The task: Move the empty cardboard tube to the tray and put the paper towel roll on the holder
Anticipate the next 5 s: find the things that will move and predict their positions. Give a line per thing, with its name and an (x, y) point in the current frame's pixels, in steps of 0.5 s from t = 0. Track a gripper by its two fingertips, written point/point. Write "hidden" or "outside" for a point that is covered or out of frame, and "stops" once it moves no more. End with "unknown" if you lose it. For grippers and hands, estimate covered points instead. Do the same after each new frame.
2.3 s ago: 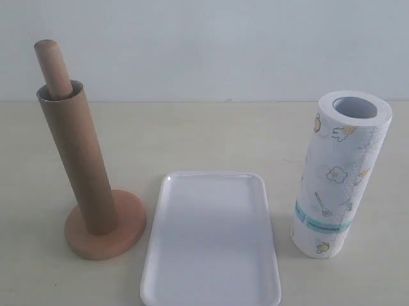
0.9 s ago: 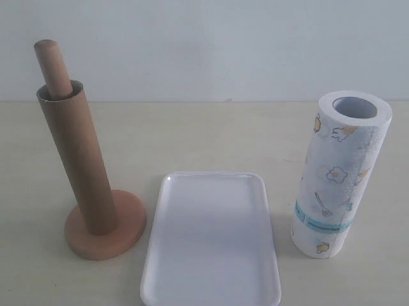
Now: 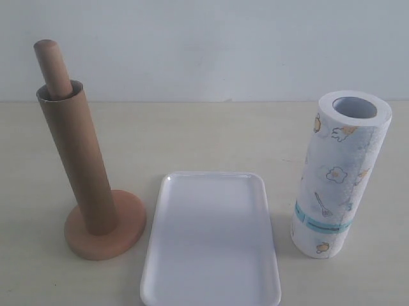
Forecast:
brown cardboard tube: (80, 159) (80, 159) (83, 154) (83, 152) (83, 152) (82, 151) (81, 146) (69, 107) (49, 48) (38, 10) (43, 11)
robot's left gripper: outside (34, 87)/(39, 88) (10, 113)/(55, 124) (21, 123)/(63, 147) (52, 133)/(89, 153) (65, 140)/(100, 161) (70, 139)/(93, 153) (60, 115)/(84, 129) (17, 2)/(42, 13) outside outside

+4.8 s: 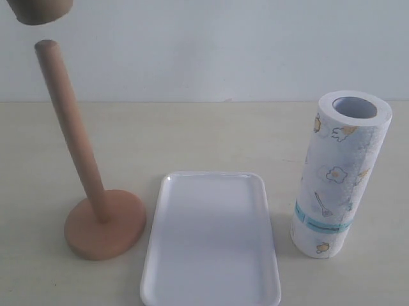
brown cardboard tube: (38, 6) (51, 19) (122, 39) (181, 62) (192, 102) (208, 140) (215, 186) (208, 210) (205, 219) (202, 226) (202, 231)
robot's left gripper: outside outside outside (175, 28)/(204, 18) (187, 89)/(215, 85) (200, 122)/(229, 123) (208, 163)/(237, 160) (195, 184)/(223, 180) (194, 199)/(222, 195) (190, 208)/(218, 205) (193, 202)/(221, 198)

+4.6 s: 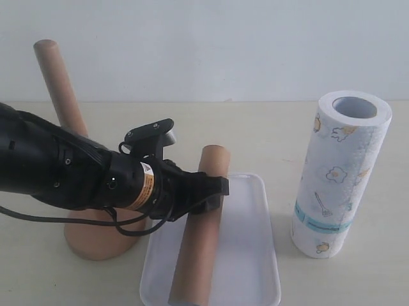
brown cardboard tube: (202, 228) (202, 232) (203, 237) (211, 241) (232, 243) (246, 245) (239, 245) (235, 244) (238, 244) stops
robot's left gripper: (192, 205)/(219, 201) (193, 202)/(221, 198) (193, 217)/(220, 211) (194, 220)/(228, 212) (204, 198)/(242, 190) (193, 30)/outside outside stops

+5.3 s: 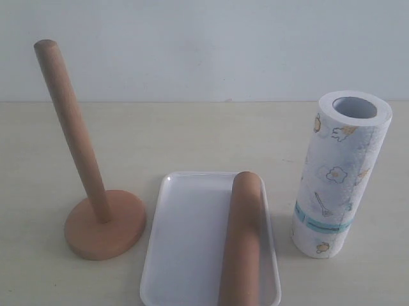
robot's right gripper: outside outside outside outside outside outside outside outside (381, 199)/(382, 199) (374, 209)/(377, 209) (337, 199)/(396, 185)

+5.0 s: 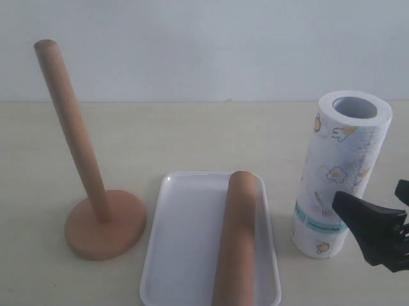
printed white paper towel roll: (339, 173) (339, 173) (339, 173) (339, 173) (336, 151) (332, 113) (313, 16) hidden (69, 6) (57, 15) (44, 24)
robot's right gripper: (337, 199)/(396, 185) (341, 170)/(404, 153) (335, 166)/(395, 152) (309, 174)/(359, 165) (300, 177)/(338, 169) (293, 122)/(326, 113) outside outside outside outside outside

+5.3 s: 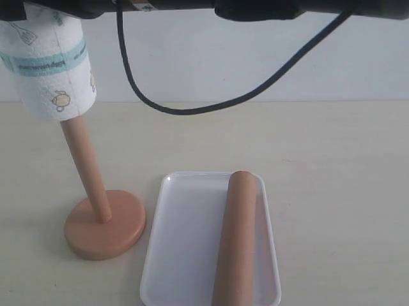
printed white paper towel roll: (37, 29) (39, 46) (46, 69) (54, 98) (64, 130) (73, 158) (72, 161) (73, 160) stops
robot's right gripper: outside outside/(50, 9) outside/(58, 59) (8, 111)/(66, 93) (23, 148)/(76, 128) (30, 172)/(92, 149) (5, 137)/(78, 114) outside outside stops

